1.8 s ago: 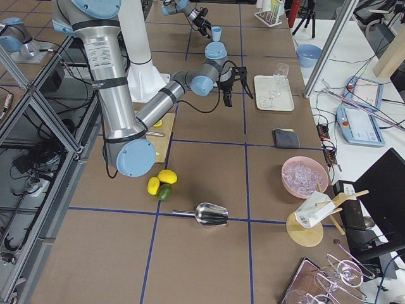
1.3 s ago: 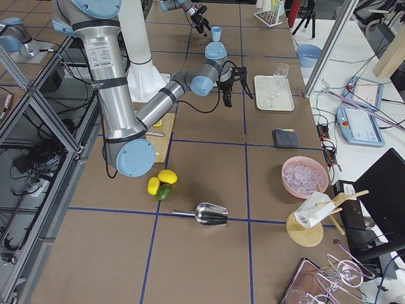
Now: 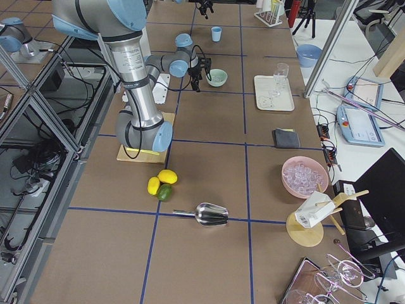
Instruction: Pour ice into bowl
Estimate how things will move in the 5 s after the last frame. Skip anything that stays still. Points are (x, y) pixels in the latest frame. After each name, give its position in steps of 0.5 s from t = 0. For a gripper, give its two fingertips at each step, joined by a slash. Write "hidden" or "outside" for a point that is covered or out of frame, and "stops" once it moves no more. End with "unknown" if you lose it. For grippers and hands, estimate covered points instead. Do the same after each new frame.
pale green bowl: (216, 77) (216, 77) (216, 77) (216, 77) (216, 77) (217, 77) (218, 77) (221, 76) (224, 84) (224, 104) (225, 124)
robot's left gripper: (212, 11)/(207, 17) (220, 9)/(216, 15) (221, 9)/(218, 15) stops
robot's right gripper: (200, 80)/(198, 91) (206, 76)/(204, 87) (215, 75)/(213, 85) (218, 76)/(216, 86) (217, 80)/(216, 85) (216, 83)/(216, 84) (216, 82)/(215, 83) (218, 78)/(218, 79) (223, 89)/(223, 90) (228, 108)/(228, 109) (226, 134)/(226, 135)

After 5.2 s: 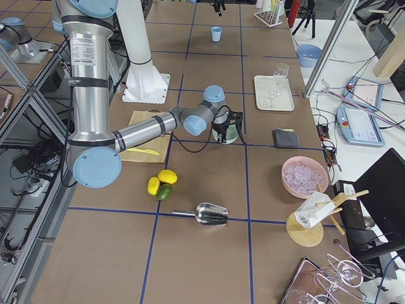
pale green bowl: (225, 132) (223, 140) (220, 148) (218, 155) stops
robot's left gripper: (224, 8)/(221, 14) (225, 8)/(221, 14) (225, 8)/(221, 14) (225, 8)/(221, 14) (225, 8)/(221, 14) (227, 8)/(224, 13) outside outside outside stops
robot's right gripper: (224, 144)/(224, 145) (220, 160)/(220, 160) (217, 161)/(217, 161) (218, 162)/(218, 163) (219, 158)/(218, 168) (225, 162)/(226, 179) (233, 175)/(238, 195) (229, 185)/(235, 206) (231, 185)/(238, 206) stops

